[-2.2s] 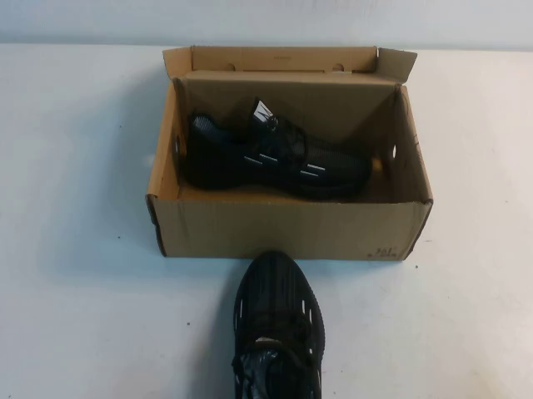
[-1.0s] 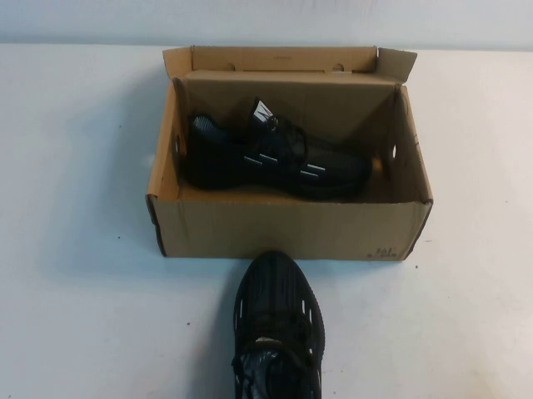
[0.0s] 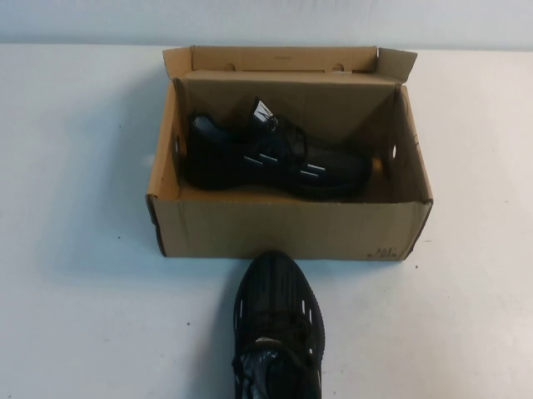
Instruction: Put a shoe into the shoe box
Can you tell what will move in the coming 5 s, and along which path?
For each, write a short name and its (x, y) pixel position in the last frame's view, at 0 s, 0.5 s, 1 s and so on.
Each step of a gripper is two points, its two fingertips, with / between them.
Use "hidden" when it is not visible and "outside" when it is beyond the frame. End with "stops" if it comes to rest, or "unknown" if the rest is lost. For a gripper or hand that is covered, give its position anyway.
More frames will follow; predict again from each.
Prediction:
black sneaker: (278, 345) (278, 345) (278, 345) (278, 345) (278, 345) (278, 345) (278, 345) (278, 345) (291, 331) (307, 315) (323, 298)
robot's left gripper: outside outside outside outside outside outside outside (0, 296)/(0, 296) (11, 306)/(11, 306) (33, 326)/(38, 327) (80, 324)/(115, 317)
robot's right gripper: outside outside outside outside (370, 290)/(370, 290) (264, 387)/(266, 386) outside/(259, 388) (233, 390)/(253, 382) (243, 378)/(244, 377) (278, 373)/(278, 371) (336, 292)/(336, 291)

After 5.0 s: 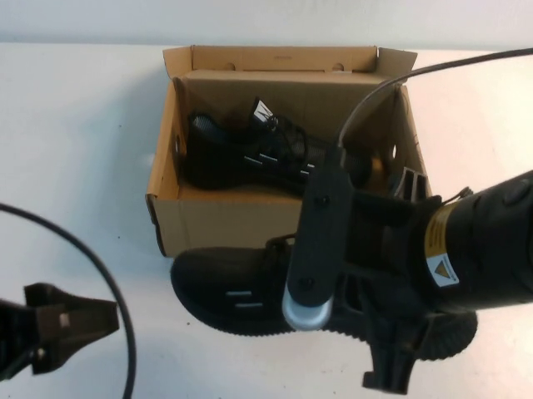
black sneaker: (323, 298) (353, 258) (364, 235) (356, 225) (348, 217) (343, 215) (343, 216) (340, 217) (338, 219) (336, 225) (333, 234)
robot's left gripper: (80, 324)/(115, 317) (155, 274)/(182, 262) (199, 233)/(215, 211) (188, 228)/(212, 197) (191, 216)/(211, 177) (202, 217)/(219, 175) (208, 212)/(222, 170) (219, 218)/(234, 179) (223, 206)/(229, 191) (223, 205)/(227, 197) (220, 207)/(224, 200)
robot's right gripper: (336, 292)/(336, 291) (376, 260)/(377, 258) (410, 251)/(410, 249) (398, 240)/(399, 238) (388, 231)/(388, 229) (382, 230)/(382, 228) (380, 228)/(380, 226) (380, 228)/(381, 227) (380, 234)/(381, 232) (378, 244)/(381, 234) (386, 287)/(407, 215)

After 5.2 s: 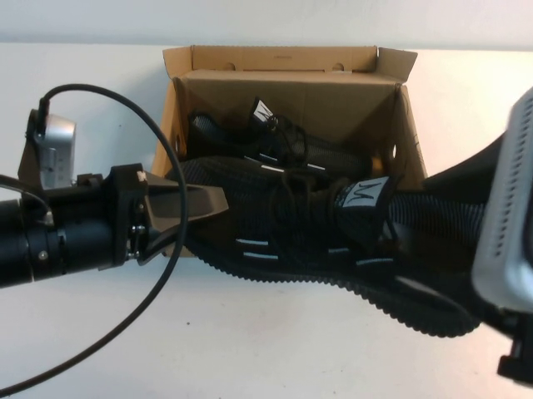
black sneaker: (331, 238) (328, 238) (321, 243) (322, 250) (326, 253) (329, 258) (326, 260) (319, 260) (334, 255) (413, 232) (481, 198)
robot's left gripper: (217, 205)/(222, 198) (212, 200)/(217, 195) (211, 199)/(218, 196) (215, 202)/(221, 199) (217, 203)/(223, 201) (220, 206)/(226, 204) (220, 207)/(226, 205) (218, 207)/(224, 205) (216, 205)/(239, 198) (205, 199)/(234, 187) (216, 203)/(218, 203)
robot's right gripper: (408, 271)/(432, 195) (453, 204)/(506, 169) (367, 245)/(413, 261) (382, 234)/(425, 264) (391, 226)/(425, 263) (334, 208)/(365, 246) (273, 204)/(306, 239) (285, 239)/(287, 242) (286, 232)/(287, 233) (383, 206)/(384, 207) (470, 176)/(472, 177)

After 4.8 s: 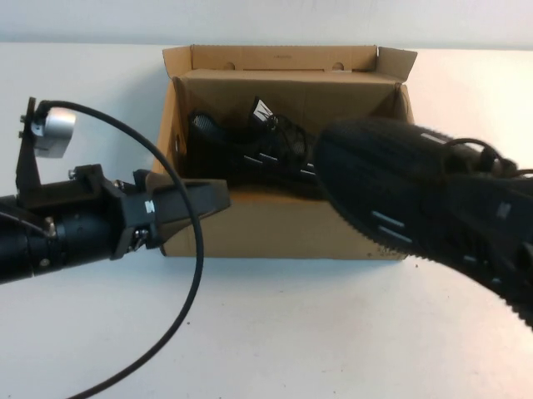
black sneaker: (460, 218) (504, 168) (452, 166) (347, 127) (287, 136) (295, 151) (290, 162) (280, 174) (276, 185) (285, 193) (295, 198)
robot's left gripper: (209, 196)/(225, 193) (204, 217)/(204, 218) (135, 186)/(135, 187) (102, 183)/(102, 183) (85, 188)/(86, 188) (85, 185)/(85, 186) stops
robot's right gripper: (455, 185)/(456, 186) (497, 139)/(498, 139) (424, 168)/(425, 168) (304, 105)/(305, 105) (243, 108)/(244, 108) (264, 122)/(265, 123) (269, 129)/(270, 130) (260, 155)/(260, 155) (249, 169)/(255, 172) (253, 179)/(278, 188) (276, 196)/(306, 200)

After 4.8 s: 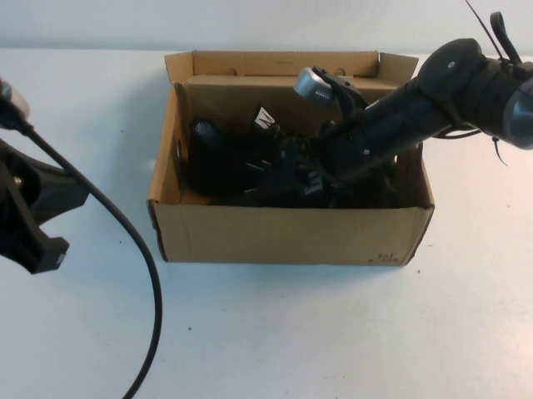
robot's left gripper: (84, 183)/(85, 183) (85, 183)/(85, 183) (76, 204)/(76, 204) (34, 247)/(34, 247) outside outside outside outside outside stops
robot's right gripper: (262, 188)/(290, 195) (283, 199)/(312, 202) (309, 175)/(339, 170) (316, 169)/(346, 162) (329, 157)/(360, 152) (376, 87)/(378, 87) (528, 56)/(528, 56) outside outside stops

